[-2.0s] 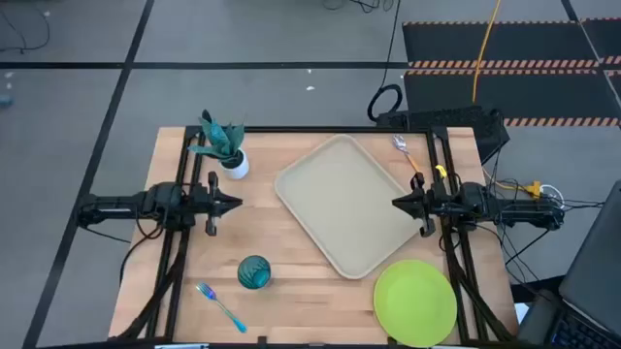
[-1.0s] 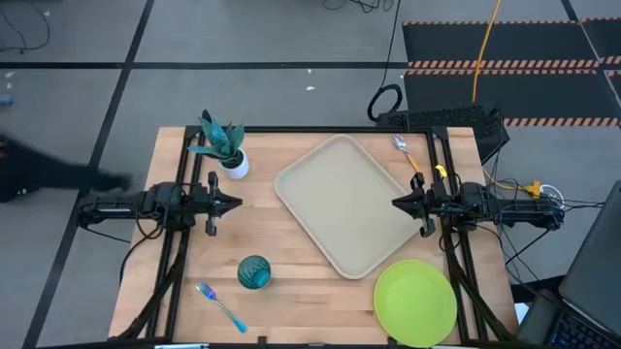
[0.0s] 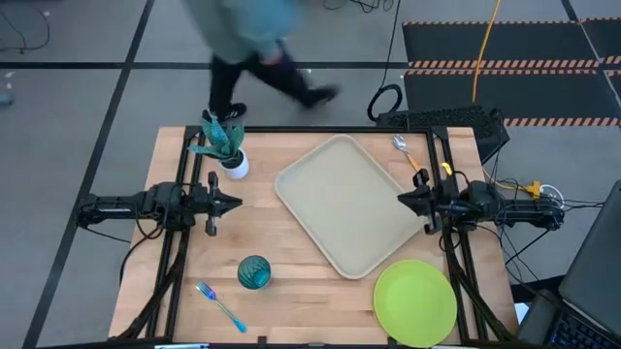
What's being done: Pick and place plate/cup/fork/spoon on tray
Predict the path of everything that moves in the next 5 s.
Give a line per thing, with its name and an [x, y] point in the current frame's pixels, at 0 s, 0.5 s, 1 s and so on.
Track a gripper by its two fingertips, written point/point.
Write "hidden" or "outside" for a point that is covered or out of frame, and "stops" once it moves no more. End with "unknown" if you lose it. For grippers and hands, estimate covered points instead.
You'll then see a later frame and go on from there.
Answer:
robot's left gripper: [243, 202]/[243, 204] [243, 201]/[243, 204] [235, 192]/[235, 194] [210, 174]/[209, 176] [251, 169]/[251, 172] [282, 190]/[282, 192] [287, 193]/[283, 198] [294, 194]/[285, 205] [291, 200]/[283, 211] [290, 204]/[286, 211] [285, 213]/[284, 215]
robot's right gripper: [397, 199]/[396, 198] [394, 201]/[394, 200] [414, 179]/[414, 178] [416, 172]/[416, 171] [381, 165]/[381, 164] [380, 158]/[381, 157] stops

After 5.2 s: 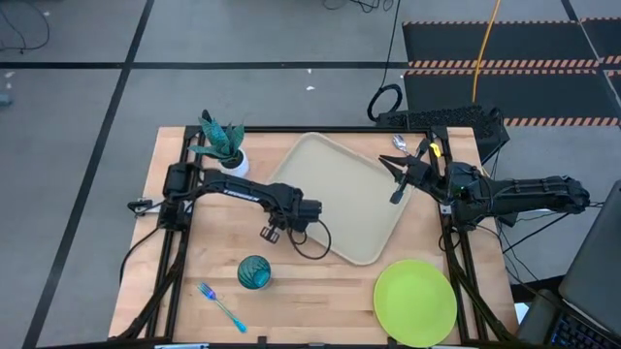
beige tray: [337, 198] [328, 191] [323, 190] [324, 198] [324, 206] [326, 207] [326, 207] [326, 207] [326, 207] [325, 211] [323, 218]
robot's left gripper: [281, 220]/[280, 222] [286, 223]/[285, 226] [288, 231]/[287, 233] [287, 239]/[287, 241] [289, 251]/[289, 253] [293, 248]/[294, 255] [293, 247]/[294, 258] [326, 230]/[326, 242] [325, 230]/[325, 240] [323, 236]/[322, 246] [320, 243]/[319, 254]
robot's right gripper: [381, 156]/[382, 155] [381, 155]/[382, 154] [381, 155]/[382, 154] [382, 155]/[382, 153] [382, 154]/[383, 153] [379, 161]/[380, 160] [377, 172]/[378, 171] [381, 168]/[381, 167] stops

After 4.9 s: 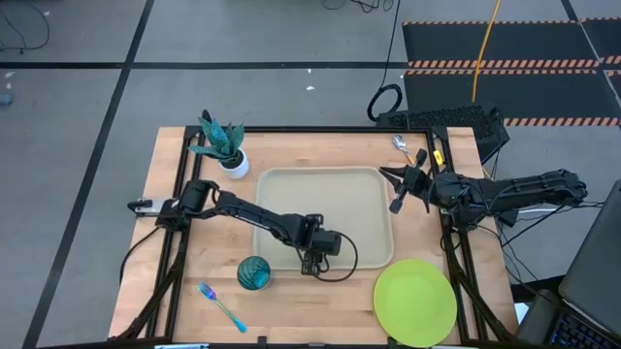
teal glass cup: [253, 273] [253, 273] [253, 273] [253, 273] [253, 273] [253, 273] [253, 273] [253, 273] [245, 276] [253, 260] [268, 208]
robot's left gripper: [320, 243]/[319, 254] [317, 242]/[315, 253] [317, 243]/[315, 254] [319, 238]/[318, 250] [296, 231]/[292, 245] [264, 264]/[262, 270] [263, 258]/[262, 265] [256, 249]/[252, 265] [247, 264]/[247, 264] [256, 249]/[256, 249] [268, 190]/[268, 191]

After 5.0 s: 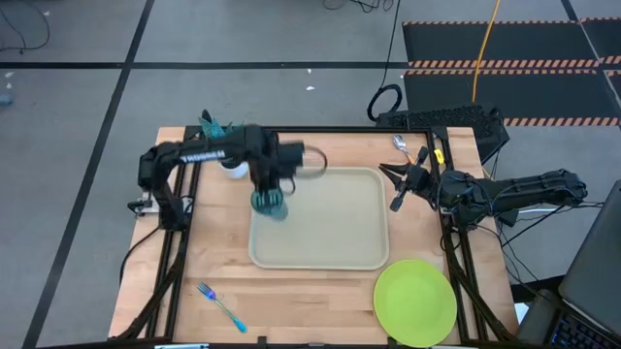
teal glass cup: [269, 204] [267, 176] [270, 179] [269, 177] [269, 178] [268, 177] [268, 176] [268, 176] hidden [268, 176] [268, 176]
robot's left gripper: [268, 187]/[268, 187] [263, 163]/[263, 163] [267, 164]/[267, 164] [266, 161]/[267, 166] [263, 163]/[265, 168] [269, 154]/[271, 161] [283, 150]/[286, 160] [298, 152]/[299, 164] [322, 176]/[324, 190] [283, 184]/[285, 198] [279, 185]/[281, 198]
robot's right gripper: [381, 165]/[382, 164] [381, 165]/[382, 164] [381, 167]/[381, 166] [381, 167]/[381, 166] [381, 167]/[381, 166] [381, 167]/[381, 166] [381, 168]/[381, 167] [381, 165]/[382, 164] [379, 172]/[380, 171] [369, 198]/[369, 197] [391, 253]/[391, 243]

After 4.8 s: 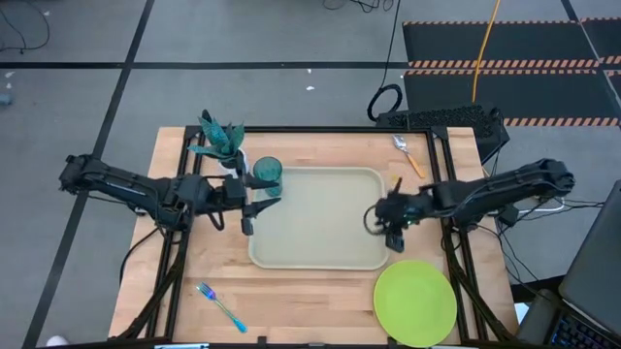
lime green plate: [415, 302] [415, 302] [415, 302] [411, 304] [408, 306] [401, 313] [377, 299] [345, 259] [329, 230] [320, 227] [318, 225]
robot's right gripper: [376, 234]/[376, 227] [408, 264]/[410, 254] [415, 268]/[417, 261] [417, 271]/[418, 265] [415, 270]/[415, 269] [413, 277]/[413, 277] [398, 275]/[398, 275] [374, 234]/[374, 234] [361, 212]/[361, 212] [350, 208]/[350, 208] [346, 206]/[346, 206]

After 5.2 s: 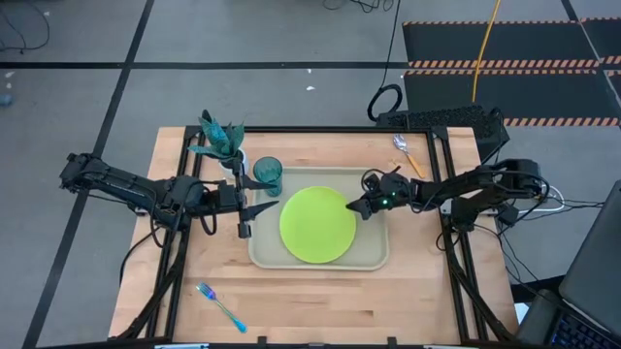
robot's right gripper: [345, 206]/[346, 205] [344, 204]/[347, 201] [345, 214]/[346, 211] [349, 231]/[348, 224] [351, 209]/[349, 200] [329, 207]/[328, 198] [332, 232]/[330, 224] [327, 236]/[325, 229] [325, 234]/[323, 226] [323, 233]/[322, 226] [320, 228]/[319, 220]

